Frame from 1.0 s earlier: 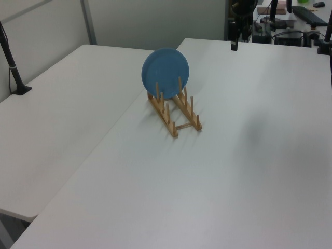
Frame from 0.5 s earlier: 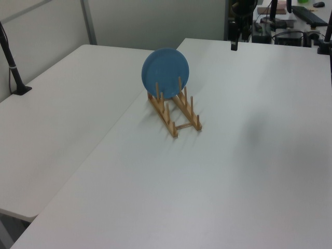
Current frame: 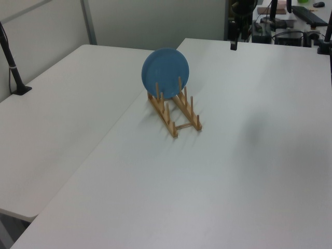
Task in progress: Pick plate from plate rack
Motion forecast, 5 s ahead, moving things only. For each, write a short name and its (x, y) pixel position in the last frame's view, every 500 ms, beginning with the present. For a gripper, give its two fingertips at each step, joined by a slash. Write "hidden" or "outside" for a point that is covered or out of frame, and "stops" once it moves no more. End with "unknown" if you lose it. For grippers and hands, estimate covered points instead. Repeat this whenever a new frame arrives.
blue plate: (165, 73) (165, 73) (165, 73) (165, 73) (162, 70) (161, 47) (175, 44) (222, 71) (256, 104) (259, 117) (258, 118)
gripper: (243, 40)/(233, 49) (218, 30)/(209, 40) (191, 39)/(184, 49) (179, 49)/(176, 56) (176, 51)/(176, 52) (174, 33)/(174, 33) (188, 19)/(187, 20) (221, 54)/(222, 54) (245, 91)/(245, 91) (246, 104)/(246, 104) (240, 90)/(245, 95)

